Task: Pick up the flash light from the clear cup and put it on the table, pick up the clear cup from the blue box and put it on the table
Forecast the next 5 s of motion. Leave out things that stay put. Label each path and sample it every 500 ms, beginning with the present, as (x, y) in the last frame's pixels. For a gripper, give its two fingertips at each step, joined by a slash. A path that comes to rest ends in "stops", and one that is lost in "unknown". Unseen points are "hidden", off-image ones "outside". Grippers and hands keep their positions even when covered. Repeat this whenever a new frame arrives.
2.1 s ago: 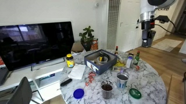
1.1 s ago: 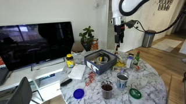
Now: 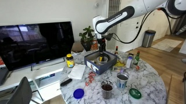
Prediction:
yellow and black flashlight: (101, 58) (101, 58) (102, 58) (103, 55) (105, 52) (106, 51) (108, 55) (115, 55) (123, 60) (127, 70) (128, 72)
clear plastic cup with white label: (102, 61) (102, 61) (102, 61) (103, 60) (104, 59) (104, 57) (103, 56) (98, 58) stops
gripper: (105, 51)/(103, 55) (104, 54)/(102, 57) (104, 56)/(103, 59) (104, 57)/(103, 59) (106, 49)/(105, 51) (108, 41)/(107, 43) (110, 48)/(109, 50) (116, 47)/(115, 49) (124, 52)/(124, 54) (128, 63)/(129, 66) (130, 63)/(130, 67)

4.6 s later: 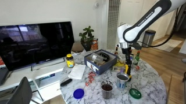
gripper: (129, 64)/(130, 67) (130, 62)/(130, 66) (130, 52)/(129, 55) (119, 39)/(115, 42) (119, 39)/(114, 41) (113, 44)/(108, 46) (104, 50)/(100, 51) (100, 52)/(96, 54) (99, 54)/(95, 56) (99, 56)/(96, 59) (99, 56)/(96, 58)

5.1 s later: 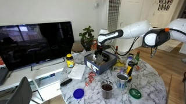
clear plastic cup with white label: (98, 58) (97, 53) (98, 51) (102, 51) (107, 52) (112, 56) (117, 61) (116, 59) (114, 57) (113, 59) (112, 60)
gripper: (99, 56)/(96, 58) (98, 51)/(96, 52) (99, 49)/(98, 50) (103, 50)/(103, 50) (109, 51)/(109, 51) (113, 54)/(112, 55) (119, 60)/(118, 61) (118, 56)/(117, 57) (117, 57)/(116, 58) (115, 58)/(114, 59) (116, 59)/(112, 60)

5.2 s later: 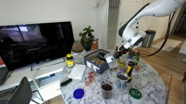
clear plastic cup with white label: (111, 61) (112, 63) (113, 64) (113, 65) (113, 66) (113, 66) (113, 66) (113, 67) (111, 69) stops
gripper: (115, 59)/(112, 60) (117, 63)/(114, 64) (119, 64)/(116, 66) (121, 66)/(118, 68) (122, 63)/(118, 65) (120, 58)/(116, 60) (118, 60)/(115, 61) (116, 63)/(115, 63) (115, 64)/(114, 64) (116, 62)/(113, 64) (123, 66)/(116, 67)

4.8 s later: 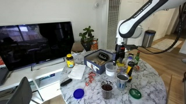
silver can with blue label: (122, 81) (122, 81) (122, 81) (122, 81) (122, 81) (122, 82) (121, 79) (119, 65) (116, 53) (115, 56) (114, 60)
gripper: (120, 63)/(115, 65) (124, 68)/(116, 67) (131, 73)/(121, 71) (132, 75)/(122, 73) (130, 78)/(123, 77) (128, 81)/(126, 80) (128, 79)/(128, 79) (128, 63)/(127, 62) (122, 48)/(121, 48) (120, 52)/(120, 52) (118, 57)/(118, 57)

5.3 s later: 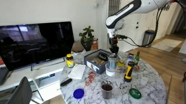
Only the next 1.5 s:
silver can with blue label: (112, 61) (112, 64) (112, 68) (111, 70)
gripper: (116, 57)/(116, 57) (116, 56)/(113, 57) (114, 47)/(110, 48) (115, 43)/(110, 45)

